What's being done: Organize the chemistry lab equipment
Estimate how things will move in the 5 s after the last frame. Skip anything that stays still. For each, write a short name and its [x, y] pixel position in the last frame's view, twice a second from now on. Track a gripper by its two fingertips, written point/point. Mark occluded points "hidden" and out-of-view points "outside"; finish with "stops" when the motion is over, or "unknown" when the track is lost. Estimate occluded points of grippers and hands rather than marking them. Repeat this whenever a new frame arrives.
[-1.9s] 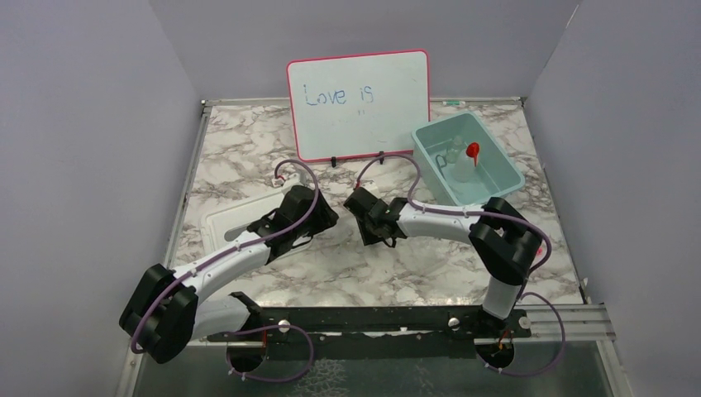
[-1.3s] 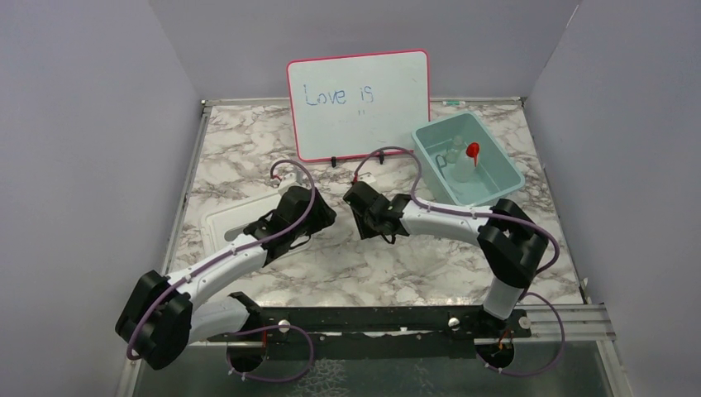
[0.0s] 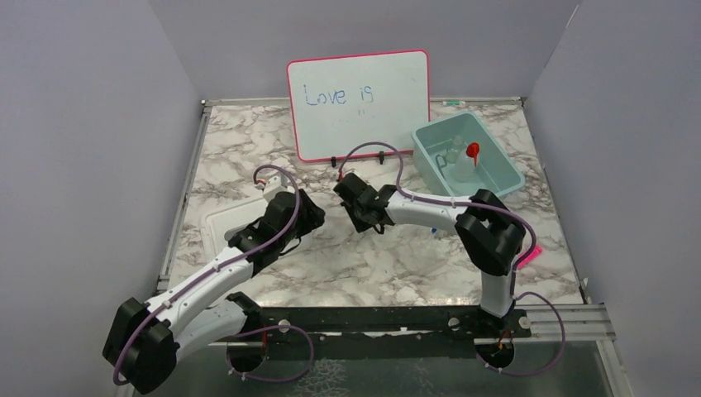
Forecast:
clear plastic pipette: hidden [376, 145] [432, 128] [449, 145] [448, 166] hidden hidden hidden [450, 172] stops
metal tweezers: hidden [376, 216] [376, 216] [376, 216] [376, 216] [376, 216] [376, 216] [376, 216] [376, 216] [376, 217] [403, 165]
robot's left gripper: [306, 219]/[322, 211] [297, 199]/[317, 193] [297, 188]/[320, 186] [304, 192]/[326, 190] [306, 191]/[328, 189] [307, 192]/[329, 190] [306, 191]/[329, 190] [299, 185]/[323, 184] stops
robot's right gripper: [361, 223]/[361, 223] [392, 154]/[392, 154] [465, 125]/[465, 125] [456, 160]/[456, 160] [450, 180]/[451, 180] [446, 168]/[451, 167] [424, 152]/[430, 150] [373, 208]/[381, 203] [377, 225]/[385, 221] [375, 219]/[376, 218] [378, 164]/[379, 163]

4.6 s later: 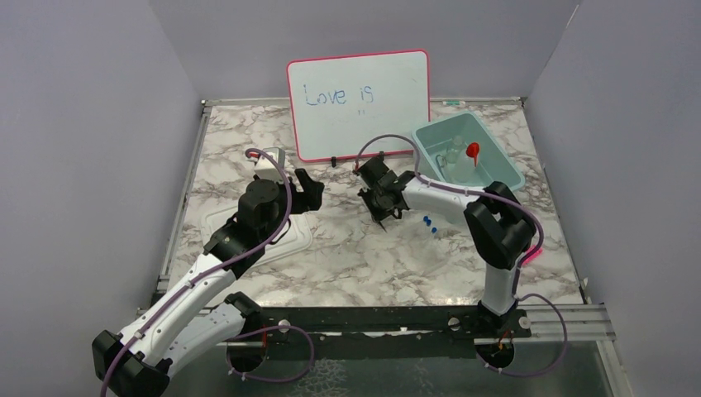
white bin lid: [256, 230] [256, 230] [256, 230] [256, 230] [256, 230] [256, 230] [256, 230] [259, 230] [270, 229] [295, 229] [321, 228]
metal tweezers: [376, 217] [410, 151] [440, 142] [446, 164] [445, 173] stops
robot's left gripper: [296, 184]/[322, 183] [296, 184]/[321, 183] [296, 184]/[321, 183] [295, 187]/[321, 185] [295, 188]/[321, 186] [287, 201]/[315, 196] [259, 186]/[288, 175] [235, 186]/[267, 173] [233, 186]/[266, 174] [248, 190]/[281, 180] [284, 206]/[315, 204]
robot's right gripper: [375, 218]/[376, 217] [389, 149]/[391, 148] [454, 141]/[455, 140] [445, 173]/[446, 172] [442, 165]/[452, 163] [421, 152]/[433, 148] [341, 218]/[353, 213] [300, 231]/[312, 227] [306, 237]/[318, 232] [349, 230]/[357, 225] [374, 215]/[383, 211]

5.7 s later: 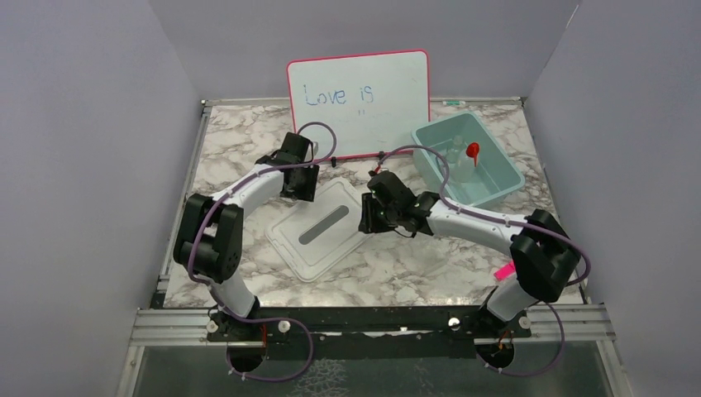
white bin lid: [323, 228] [323, 228] [324, 228] [330, 232] [333, 235] [333, 235] [333, 235] [333, 235] [340, 222] stops
robot's left gripper: [297, 197]/[311, 199] [302, 203]/[306, 204] [300, 203]/[308, 206] [303, 209]/[308, 210] [303, 220]/[307, 221] [339, 234]/[347, 237] [354, 256]/[362, 259] [360, 253]/[361, 254] [363, 238]/[365, 238] [364, 228]/[366, 229] [366, 222]/[367, 222]
robot's right gripper: [360, 228]/[369, 227] [359, 228]/[368, 228] [359, 227]/[367, 226] [361, 231]/[370, 231] [366, 235]/[376, 236] [376, 233]/[384, 236] [387, 238]/[395, 241] [383, 244]/[391, 247] [372, 249]/[385, 254] [354, 250]/[365, 253] [348, 247]/[357, 251]

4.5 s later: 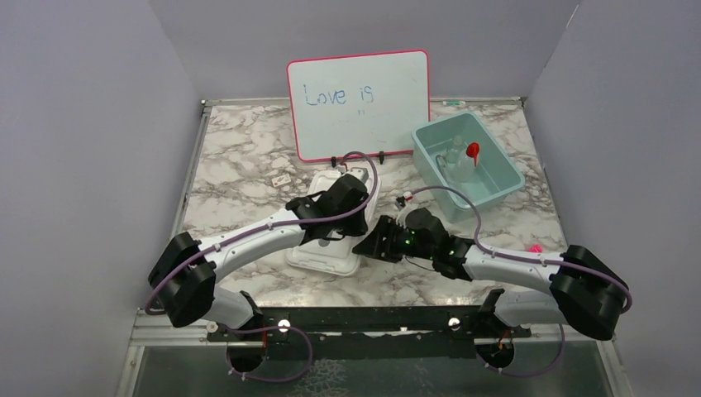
white bin lid: [334, 222] [338, 218] [351, 191] [376, 148] [387, 127] [382, 132] [386, 133] [440, 134] [466, 137] [471, 144] [469, 152]
robot's left gripper: [363, 227]/[365, 227] [366, 221]/[368, 221] [354, 200]/[377, 199] [314, 151]/[342, 146] [337, 149]/[357, 146] [355, 143]/[356, 143] [358, 145]/[359, 143] [422, 139]/[424, 137] [455, 145]/[458, 143] [459, 153]/[462, 150] [455, 159]/[459, 154]
robot's right gripper: [354, 250]/[365, 253] [348, 245]/[355, 249] [353, 234]/[355, 234] [389, 174]/[391, 175] [409, 164]/[408, 165] [411, 165]/[411, 167] [432, 119]/[446, 128] [483, 106]/[508, 117] [485, 126]/[509, 137] [488, 139]/[512, 148] [474, 154]/[494, 162]

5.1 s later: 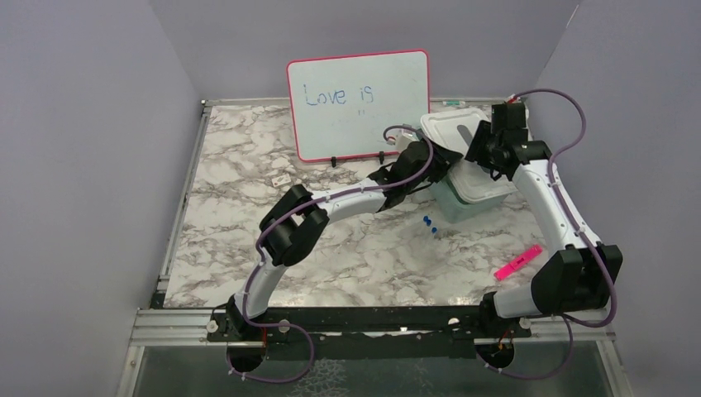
robot's left gripper: [453, 161]/[459, 154] [443, 168]/[452, 156] [423, 166]/[440, 151] [409, 166]/[429, 153] [420, 167]/[431, 159] [416, 169]/[432, 158] [418, 164]/[429, 158] [417, 163]/[430, 156] [367, 132]/[395, 126] [299, 155]/[335, 157] [224, 178]/[266, 178]
robot's right gripper: [472, 156]/[491, 163] [468, 157]/[486, 163] [466, 147]/[485, 153] [460, 139]/[482, 148] [445, 140]/[464, 145] [440, 141]/[455, 145] [437, 148]/[446, 150] [444, 146]/[453, 149] [467, 140]/[481, 144] [489, 164]/[514, 174] [520, 184]/[554, 204]

